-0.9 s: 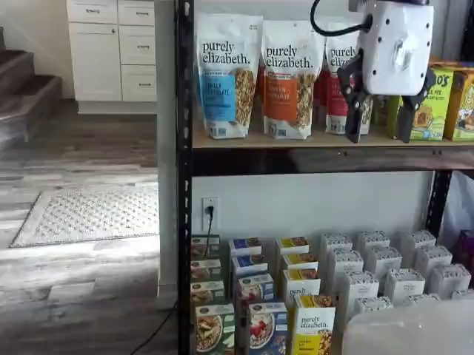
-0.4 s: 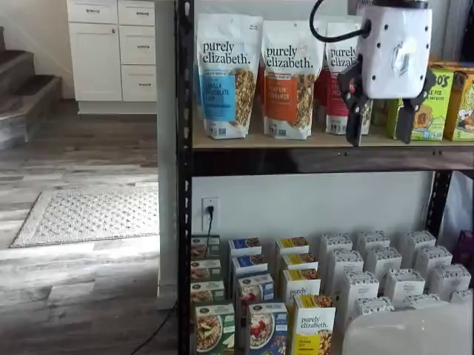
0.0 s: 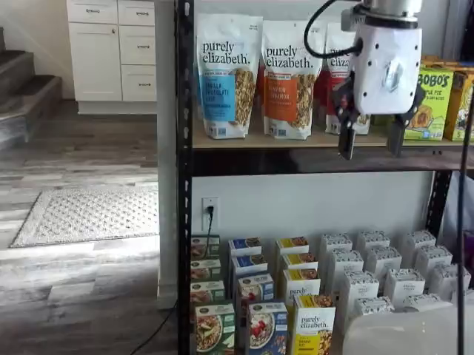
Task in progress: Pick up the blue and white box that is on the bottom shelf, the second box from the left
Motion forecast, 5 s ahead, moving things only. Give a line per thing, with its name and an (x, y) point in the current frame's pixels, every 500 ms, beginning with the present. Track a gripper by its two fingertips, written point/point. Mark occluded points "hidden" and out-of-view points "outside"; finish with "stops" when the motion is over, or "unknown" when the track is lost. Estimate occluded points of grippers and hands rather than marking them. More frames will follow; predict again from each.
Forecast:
white gripper with black fingers: (347, 158)/(394, 155) (335, 180)/(381, 177) (318, 212)/(362, 208) (307, 237)/(349, 234) (296, 265)/(338, 261) (288, 284)/(329, 280) (278, 298)/(318, 295) (265, 311)/(304, 307) (263, 314)/(300, 310) stops

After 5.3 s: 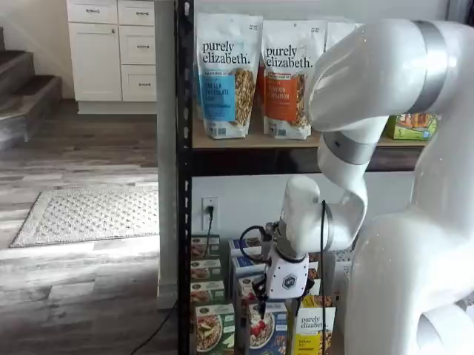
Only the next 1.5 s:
white gripper with black fingers: (261, 318)/(295, 315) (259, 323)/(290, 321) (256, 324)/(287, 321) (256, 320)/(287, 317)

